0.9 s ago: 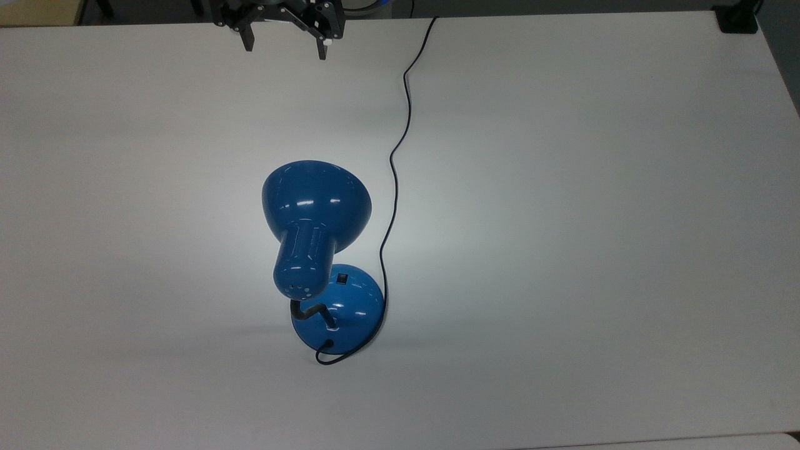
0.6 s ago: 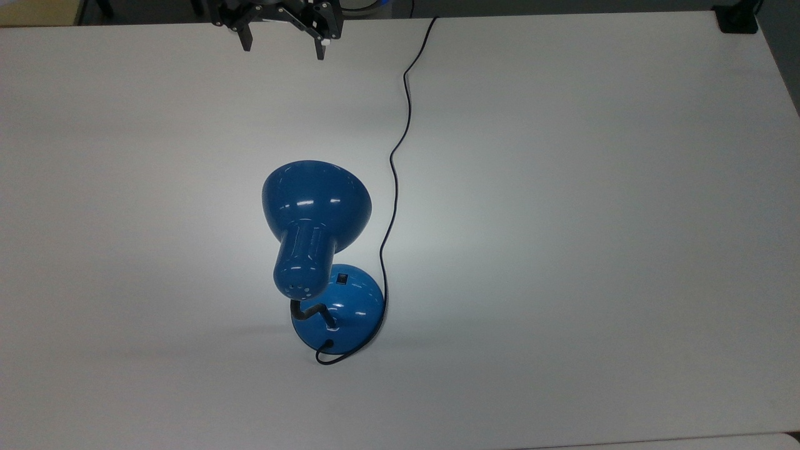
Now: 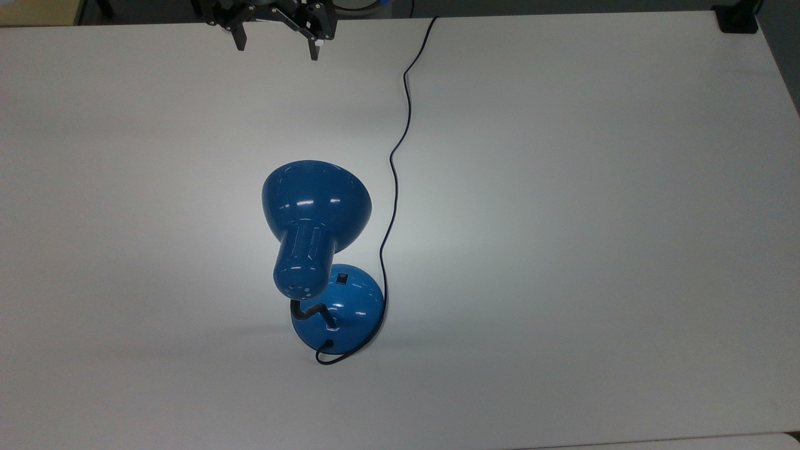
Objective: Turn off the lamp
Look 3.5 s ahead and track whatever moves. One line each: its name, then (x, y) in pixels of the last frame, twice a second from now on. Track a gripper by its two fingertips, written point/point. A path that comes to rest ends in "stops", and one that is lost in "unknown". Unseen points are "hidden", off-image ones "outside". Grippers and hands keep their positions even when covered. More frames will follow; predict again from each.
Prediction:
black robot gripper: (241, 50)/(314, 59) (257, 69)/(310, 70) (290, 151)/(318, 151) (323, 234)/(332, 234) (337, 273)/(344, 273) (340, 282)/(348, 282) (341, 274)/(348, 274) (336, 212)/(346, 214)

